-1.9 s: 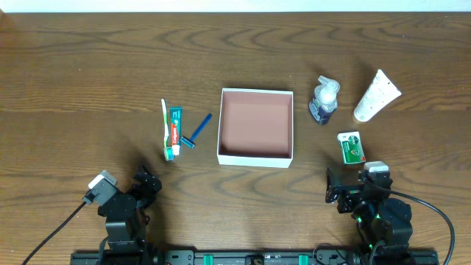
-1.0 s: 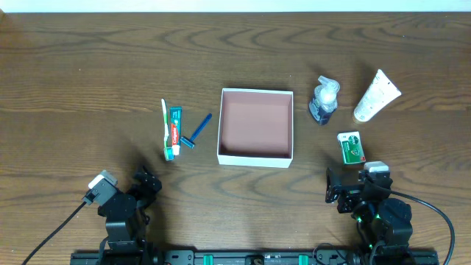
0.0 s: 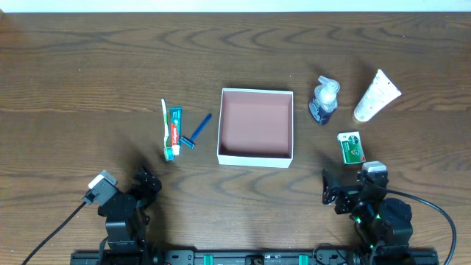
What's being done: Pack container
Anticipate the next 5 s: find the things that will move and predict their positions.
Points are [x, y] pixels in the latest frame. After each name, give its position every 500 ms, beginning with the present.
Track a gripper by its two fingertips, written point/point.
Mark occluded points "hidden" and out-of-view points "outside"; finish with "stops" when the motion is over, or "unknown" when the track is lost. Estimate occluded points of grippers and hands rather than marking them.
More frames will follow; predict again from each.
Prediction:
clear pump bottle with dark liquid: [324, 102] [324, 102] [324, 102] [324, 102] [325, 101] [327, 100] [318, 101] [265, 106] [244, 107] [235, 106] [235, 106]
robot's right gripper: [324, 171]/[358, 167] [339, 148]/[378, 146] [329, 79]/[369, 76] [313, 85]/[348, 84] [316, 95]/[336, 94] [321, 94]/[334, 94] [325, 85]/[339, 84] [265, 95]/[280, 91] [236, 103]/[249, 101] [225, 99]/[253, 94] [285, 77]/[324, 74]

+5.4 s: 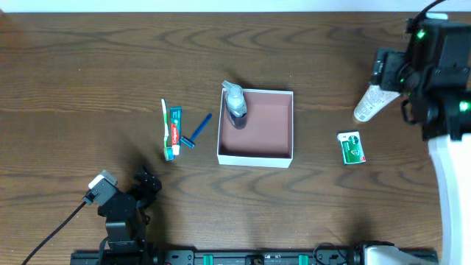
white lotion tube: [376, 97] [376, 97] [371, 101] [358, 101] [321, 99] [283, 97] [268, 96] stops
robot's left gripper: [116, 186]/[141, 164] [116, 186]/[141, 164] [116, 186]/[141, 164] [116, 186]/[141, 164] [116, 186]/[141, 164] [116, 186]/[141, 164] [116, 186]/[141, 164] [116, 186]/[141, 164] [116, 186]/[141, 164] [104, 169]/[138, 149] [121, 124]/[157, 113]
robot's right gripper: [382, 58]/[425, 62] [371, 87]/[393, 88] [380, 90]/[380, 90] [368, 87]/[368, 87] [298, 76]/[298, 76] [274, 82]/[274, 82] [260, 82]/[292, 78] [362, 51]/[408, 64] [385, 76]/[425, 97] [384, 79]/[424, 100] [384, 79]/[423, 100]

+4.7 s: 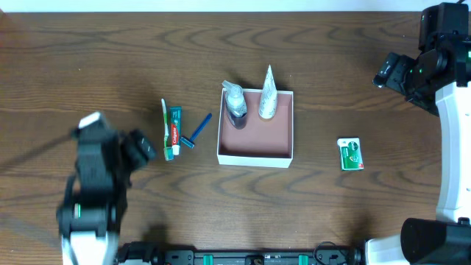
green and white toothbrush: [166, 130] [166, 130] [166, 130] [166, 130] [166, 133] [163, 142] [162, 120] [232, 126] [259, 130] [257, 141] [255, 144]
robot's left gripper: [102, 149]/[140, 131] [127, 125]/[162, 116] [140, 123]/[165, 121] [149, 126]/[168, 126] [163, 126]/[170, 126] [165, 135]/[166, 135] [155, 107]/[156, 107] [232, 131]/[232, 132] [265, 128]/[265, 129] [261, 130]/[263, 139] [203, 110]/[215, 124]

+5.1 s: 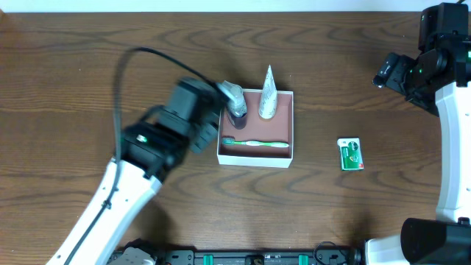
Colgate toothpaste tube: hidden hidden [176, 130] [175, 132] [173, 134] hidden hidden hidden [259, 129] stops
robot's left gripper: [188, 105]/[204, 120] [156, 112]/[179, 117] [164, 130]/[185, 133] [172, 132]/[181, 133] [165, 128]/[168, 128] [187, 115]/[189, 116] [248, 120]/[249, 123] [245, 110]/[259, 143] [176, 101]/[208, 123] [172, 110]/[197, 120] [184, 124]/[203, 131]

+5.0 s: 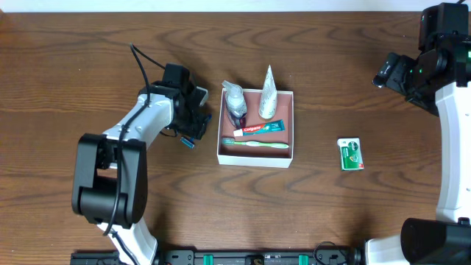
blue razor: [197, 131] [196, 131] [193, 129] [186, 128] hidden hidden hidden hidden [246, 152] stops
robot's left gripper: [185, 124]/[203, 132] [187, 130]/[201, 135] [190, 130]/[196, 133] [190, 131]/[191, 131] [173, 111]/[174, 111] [226, 120]/[227, 121] [249, 127]/[251, 132] [226, 101]/[247, 135] [104, 113]/[149, 114] [97, 118]/[141, 113] [97, 118]/[141, 113]

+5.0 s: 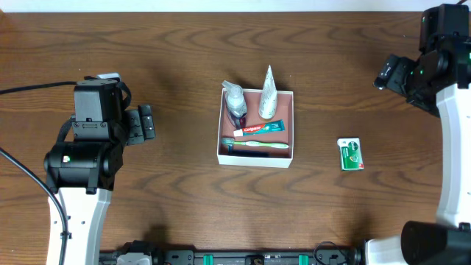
robot's left gripper: [97, 118]/[141, 113] [97, 118]/[141, 113] [97, 118]/[142, 113] [97, 118]/[142, 113] [97, 118]/[142, 113] [97, 118]/[142, 113] [97, 118]/[142, 113] [85, 133]/[134, 126] [112, 168]/[152, 162] [123, 181]/[160, 176] [124, 180]/[161, 175]
robot's right gripper: [385, 80]/[425, 101] [405, 91]/[457, 105] [365, 146]/[408, 152] [356, 162]/[396, 166] [348, 162]/[385, 166] stops

